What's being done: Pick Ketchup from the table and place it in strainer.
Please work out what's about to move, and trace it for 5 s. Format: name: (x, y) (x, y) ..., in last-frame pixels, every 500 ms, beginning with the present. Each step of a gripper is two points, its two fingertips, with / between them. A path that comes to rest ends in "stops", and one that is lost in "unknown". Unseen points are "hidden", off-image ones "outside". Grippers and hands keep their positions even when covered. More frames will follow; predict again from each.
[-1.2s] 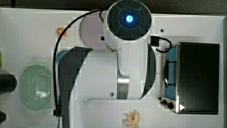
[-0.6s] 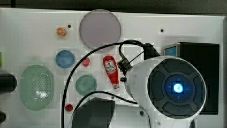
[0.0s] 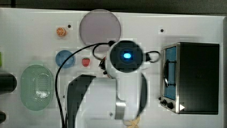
red ketchup bottle: (111, 72) hidden hidden (111, 72) (111, 72) (112, 71) (115, 70) (111, 70) (89, 73) (60, 77) (34, 81)
gripper: (128, 77)/(108, 68) (122, 71)/(103, 72) (124, 65)/(108, 68) (121, 75)/(107, 77) (120, 73)/(107, 76) (118, 71)/(108, 73) (124, 69)/(113, 71) (125, 69)/(111, 71) (96, 72)/(82, 73) (56, 77)/(42, 78) (37, 82)/(24, 83)

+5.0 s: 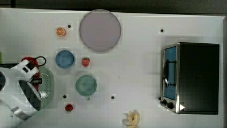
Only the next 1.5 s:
red ketchup bottle: (34, 81) hidden hidden (41, 92)
gripper: (37, 81)/(24, 82) (39, 84)/(26, 83) (43, 82)/(25, 81) (44, 80)/(25, 77)

